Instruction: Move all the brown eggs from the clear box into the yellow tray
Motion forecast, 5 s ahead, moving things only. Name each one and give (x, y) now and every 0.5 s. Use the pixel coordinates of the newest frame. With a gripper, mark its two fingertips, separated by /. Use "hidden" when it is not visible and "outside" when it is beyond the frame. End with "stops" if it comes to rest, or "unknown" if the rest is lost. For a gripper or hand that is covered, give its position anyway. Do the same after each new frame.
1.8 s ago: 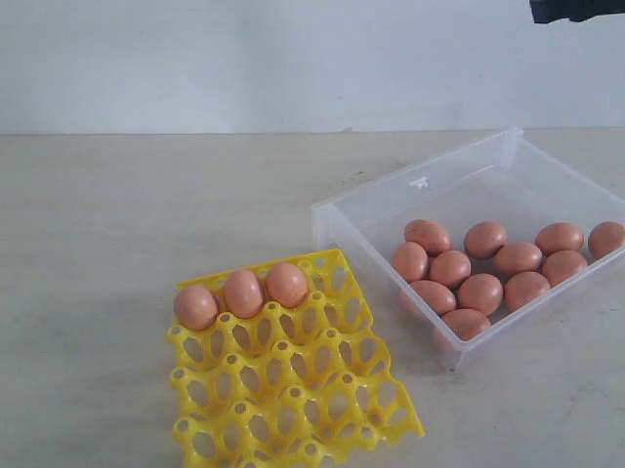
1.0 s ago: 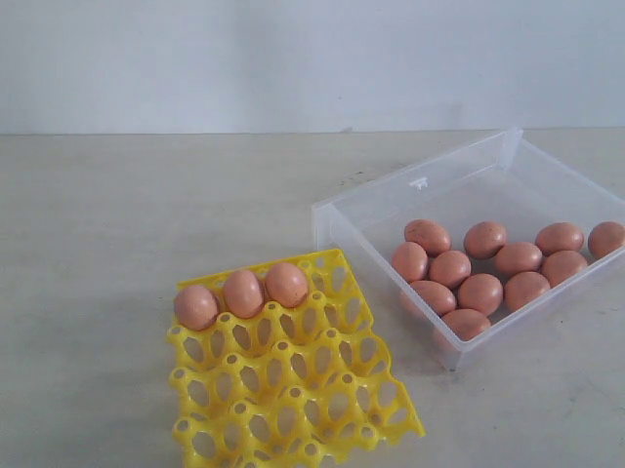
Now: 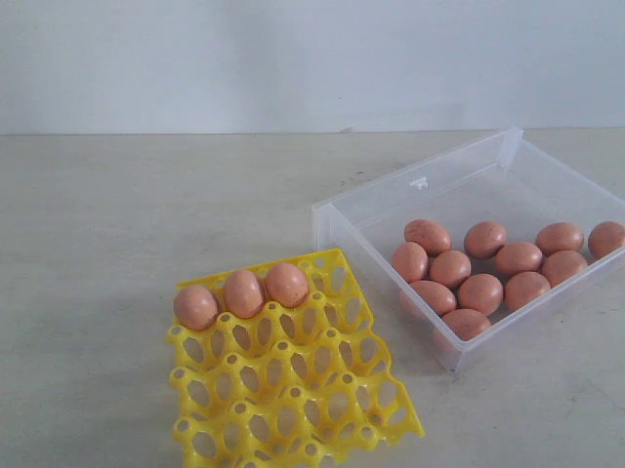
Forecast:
brown egg: hidden hidden hidden hidden (332, 246) (328, 250) (322, 256) (324, 264) (326, 270) (325, 271) (321, 275)
robot's right gripper: outside outside outside (395, 130)/(425, 119) (307, 256)/(335, 241) (307, 254)/(336, 243) (304, 269)/(332, 256) (310, 277)/(338, 262) (309, 285)/(336, 269) stops

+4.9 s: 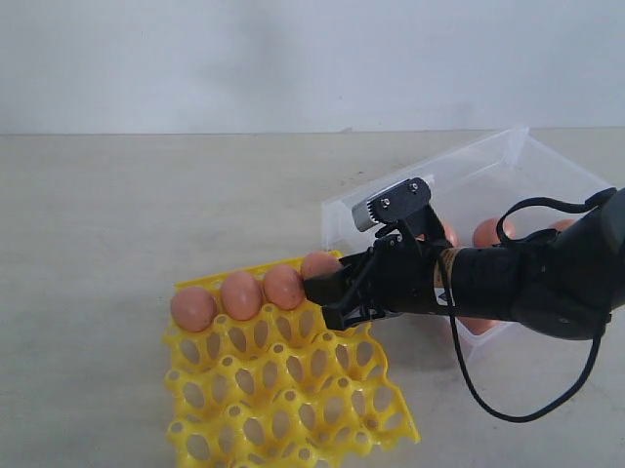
brown egg: (435, 234) hidden (435, 234) (435, 234) (436, 234) (438, 235) (424, 166) hidden (213, 93) (110, 248) (156, 298)
robot's right gripper: (306, 288)/(338, 268) (299, 277)/(331, 258) (427, 153)/(431, 153) (427, 165)/(467, 151) (411, 230)/(446, 216) (409, 245)/(439, 232) (400, 186)/(429, 180) outside (167, 30)/(199, 34) (78, 276)/(119, 258) (158, 345)/(194, 323)

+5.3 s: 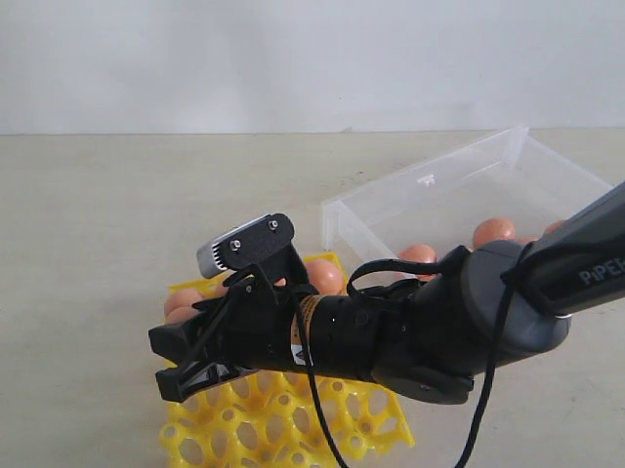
brown egg: (186, 331) (172, 322) (173, 328) (173, 334) (172, 339) (172, 342) (172, 344) (168, 342) (157, 320) (146, 298) hidden
robot's right gripper: (157, 339)/(193, 316) (137, 316)/(173, 291) (145, 339)/(180, 313) (146, 342)/(178, 313) (145, 351)/(175, 318) (145, 357)/(175, 322) (145, 360)/(174, 323) (144, 366)/(171, 328) (133, 344)/(162, 306) (141, 286)/(175, 254) (145, 309)/(191, 283)

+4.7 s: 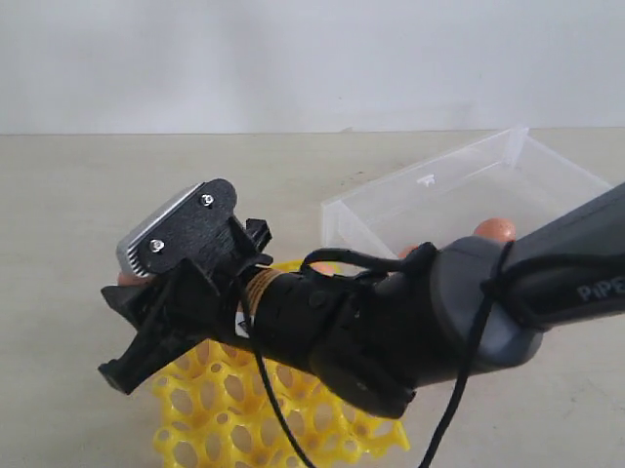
brown egg: (143, 291) hidden hidden hidden hidden hidden (160, 336) (168, 331) (175, 338) (183, 350) (186, 354)
robot's right gripper: (112, 296)/(150, 261) (155, 331)/(199, 305) (135, 348)/(180, 318) (135, 348)/(180, 317) (162, 287)/(206, 260) (149, 301)/(185, 269) (112, 352)/(147, 315) (148, 344)/(181, 310) (147, 352)/(179, 317) (142, 358)/(181, 311) (265, 177)/(299, 171)

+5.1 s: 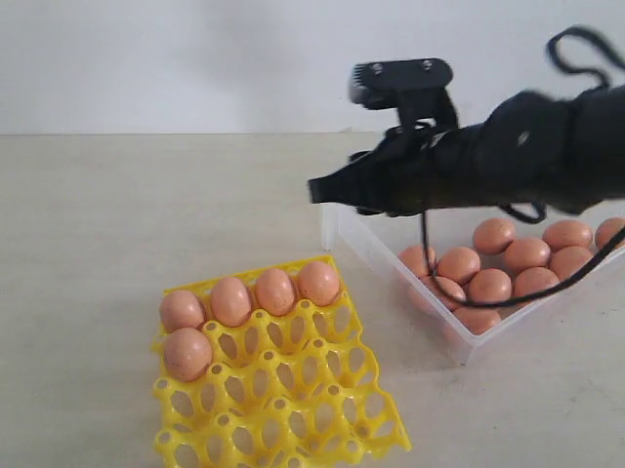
brown egg: (493, 236) (493, 236) (493, 236) (493, 237) (489, 237) (506, 170) (539, 57) (429, 34) (237, 166) (179, 263) (205, 293)
robot's right gripper: (333, 182)/(359, 177) (474, 202)/(499, 197) (469, 226)/(525, 216) (467, 226)/(513, 231) (455, 235)/(502, 244) (458, 233)/(498, 237) (447, 121)/(491, 119) outside (167, 160)/(213, 140) (137, 270)/(179, 261) (198, 311)/(237, 306)

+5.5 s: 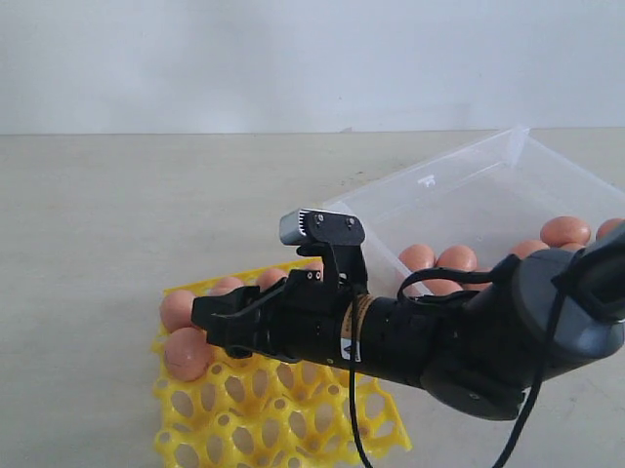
brown egg: (230, 323) (237, 329) (234, 326) (232, 324) (237, 330) (237, 331) hidden (241, 338) stops
robot's right gripper: (199, 311)/(240, 306) (206, 318)/(247, 316) (208, 325)/(248, 324) (199, 315)/(239, 313) (201, 321)/(244, 316) (200, 321)/(243, 315) (206, 306)/(249, 293) (214, 220)/(258, 207) (497, 206)/(521, 199) (533, 217)/(559, 201) (549, 216)/(575, 177)

